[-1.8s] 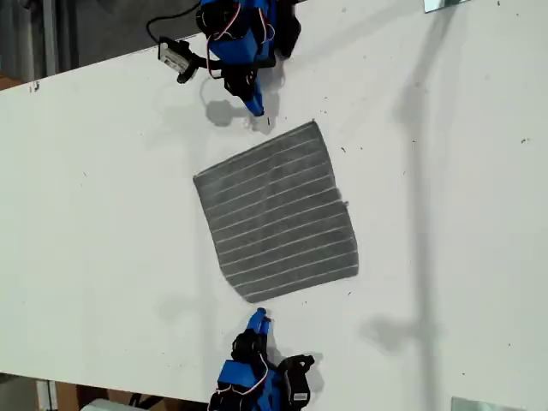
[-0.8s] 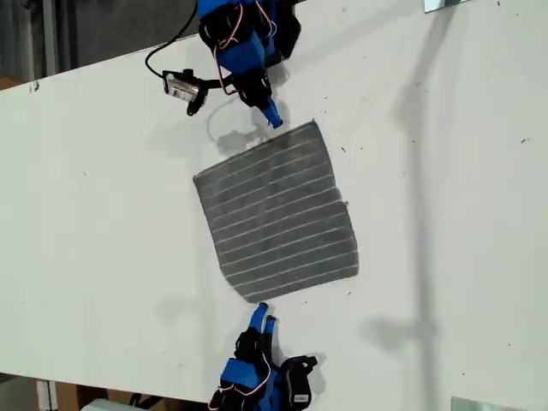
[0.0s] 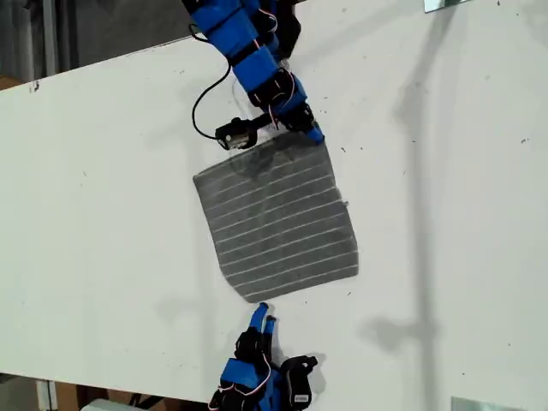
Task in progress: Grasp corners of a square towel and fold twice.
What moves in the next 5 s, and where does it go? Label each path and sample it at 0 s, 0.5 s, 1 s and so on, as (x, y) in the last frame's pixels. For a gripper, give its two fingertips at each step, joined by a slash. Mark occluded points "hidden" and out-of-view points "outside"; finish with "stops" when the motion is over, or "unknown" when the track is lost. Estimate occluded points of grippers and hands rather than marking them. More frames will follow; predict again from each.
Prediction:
gray striped towel: (277, 213) (277, 212) (277, 212) (278, 212) (280, 212) (281, 214) (283, 217) (271, 221) (257, 226) (241, 233) (235, 237)
robot's left gripper: (274, 317)/(271, 309) (274, 317)/(271, 309) (290, 315)/(291, 304) (328, 288)/(336, 272) (351, 284)/(358, 268) (361, 272)/(364, 266) (364, 264)/(364, 264) (343, 267)/(343, 267) (276, 279)/(276, 279) (240, 311)/(240, 310) (225, 308)/(225, 308)
robot's right gripper: (307, 124)/(298, 105) (308, 142)/(307, 140) (310, 142)/(310, 142) (315, 144)/(315, 144) (315, 145)/(315, 145) (316, 145)/(316, 145) (313, 144)/(313, 144) (272, 152)/(272, 152) (221, 173)/(221, 172) (189, 188)/(189, 188) (180, 188)/(180, 188)

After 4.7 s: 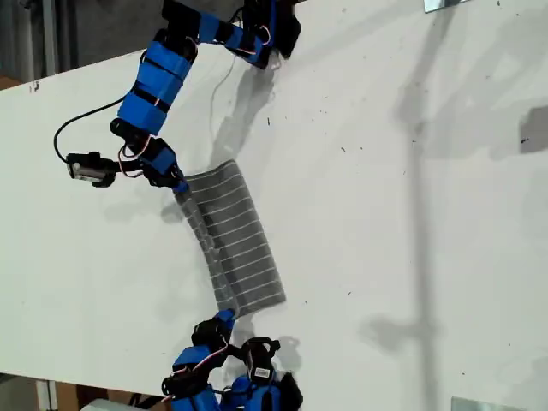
gray striped towel: (232, 237) (237, 236) (245, 233) (245, 233) (247, 233) (246, 231) (242, 214) (239, 183) (239, 182) (237, 199) (239, 205)
robot's left gripper: (229, 310)/(229, 310) (236, 306)/(236, 306) (265, 301)/(265, 300) (279, 295)/(279, 295) (280, 296)/(280, 279) (276, 317)/(274, 300) (280, 327)/(275, 313) (280, 324)/(276, 312) (273, 319)/(269, 308) stops
robot's right gripper: (176, 188)/(176, 188) (189, 187)/(189, 187) (218, 178)/(218, 178) (230, 167)/(230, 167) (223, 161)/(216, 136) (218, 158)/(211, 134) (217, 144)/(217, 143) (230, 125)/(230, 124) (211, 139)/(211, 138) (214, 197)/(213, 197) (229, 217)/(221, 208)

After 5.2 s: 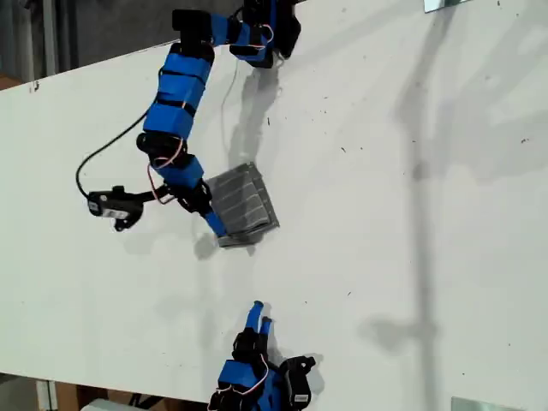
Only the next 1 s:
robot's right gripper: (205, 221)/(194, 204) (219, 147)/(216, 134) (263, 111)/(265, 104)

